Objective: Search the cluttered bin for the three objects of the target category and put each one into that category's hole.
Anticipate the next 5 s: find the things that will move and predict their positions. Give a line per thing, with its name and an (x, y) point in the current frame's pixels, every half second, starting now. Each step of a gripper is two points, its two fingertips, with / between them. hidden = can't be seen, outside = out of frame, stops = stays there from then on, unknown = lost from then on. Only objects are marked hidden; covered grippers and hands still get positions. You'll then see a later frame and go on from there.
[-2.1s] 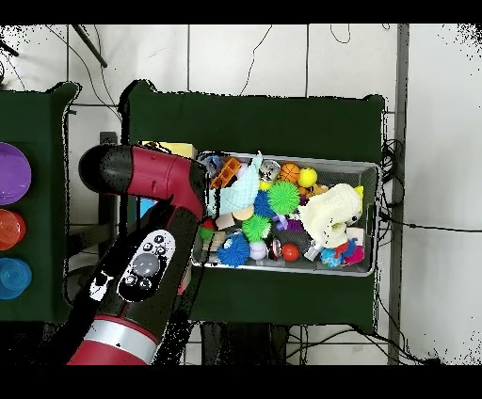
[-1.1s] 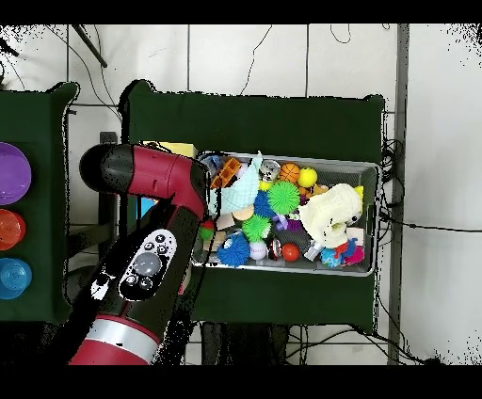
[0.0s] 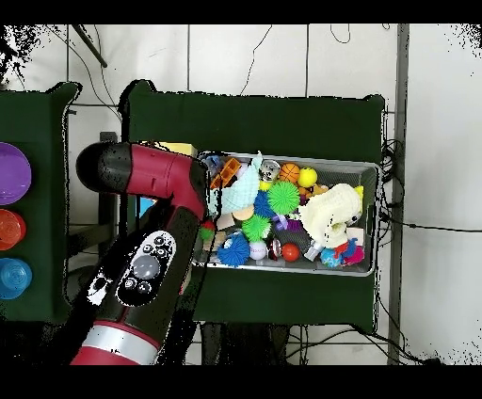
gripper: (176, 161)/(176, 161) (184, 154)/(184, 154) (189, 148)/(189, 148) (184, 142)/(196, 153) (184, 141)/(196, 152) (182, 138)/(195, 149) (179, 135)/(192, 147) (177, 142)/(177, 142) (171, 147)/(171, 147) (157, 148)/(157, 148) (162, 156)/(162, 156)

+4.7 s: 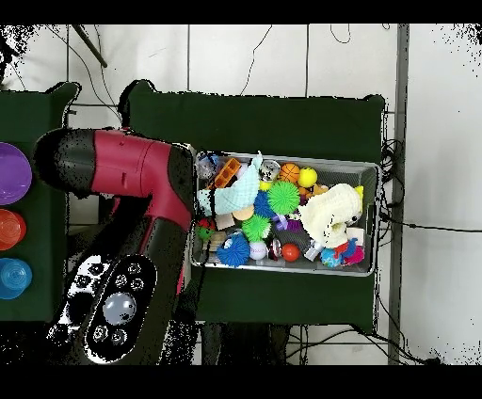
gripper: (156, 150)/(156, 150) (167, 158)/(167, 158) (178, 166)/(178, 166) (182, 172)/(182, 172) (183, 173)/(183, 173) (183, 173)/(183, 173) (183, 173)/(183, 173) (183, 173)/(183, 173) (184, 175)/(184, 175) (184, 178)/(184, 178) (178, 180)/(178, 180)

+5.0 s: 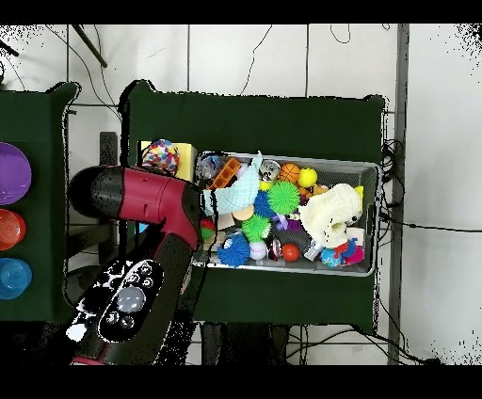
gripper: (177, 180)/(177, 180) (174, 181)/(174, 181) (175, 181)/(175, 181) (175, 181)/(175, 181) (177, 180)/(177, 180) (176, 182)/(176, 182) (175, 185)/(175, 185) (173, 187)/(173, 187) (167, 184)/(167, 184) stops

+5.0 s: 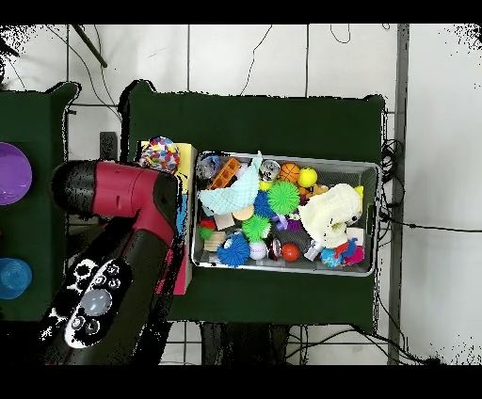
red plastic cup: hidden hidden (0, 231) (0, 222) (0, 221) (0, 217) stops
gripper: (164, 182)/(164, 182) (164, 181)/(164, 181) (164, 179)/(164, 179) (163, 182)/(163, 182) (161, 183)/(161, 183) (160, 182)/(160, 182) (159, 181)/(159, 181) (158, 181)/(158, 181) (155, 182)/(155, 182) stops

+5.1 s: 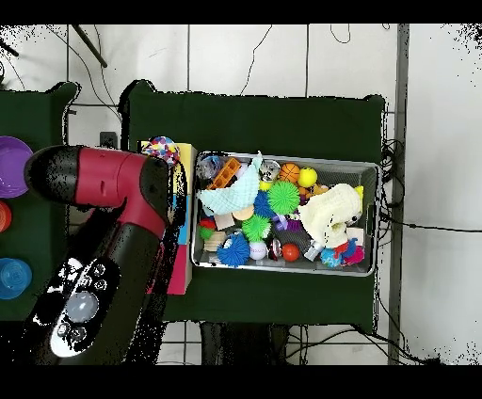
gripper: (157, 177)/(157, 177) (161, 176)/(161, 176) (167, 173)/(167, 173) (167, 173)/(167, 173) (167, 174)/(167, 174) (165, 175)/(165, 175) (162, 176)/(162, 176) (161, 178)/(161, 178) (161, 178)/(161, 178) (161, 175)/(161, 175) (159, 174)/(159, 174)

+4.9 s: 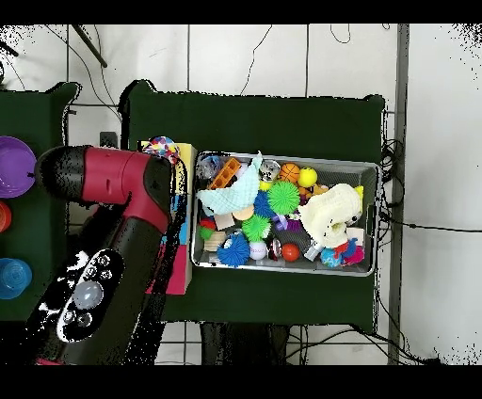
multicolored polka-dot object: (160, 155) (160, 155) (161, 154) (162, 154) (162, 154) (162, 153) (163, 152) (166, 150) (169, 148) (174, 145) (178, 143)
gripper: (160, 174)/(160, 174) (158, 176)/(158, 176) (160, 174)/(160, 174) (161, 170)/(161, 170) (161, 169)/(161, 169) (162, 168)/(162, 168) (163, 168)/(163, 168) (165, 165)/(165, 165) (171, 158)/(171, 158) (175, 154)/(175, 154) (178, 152)/(178, 152)

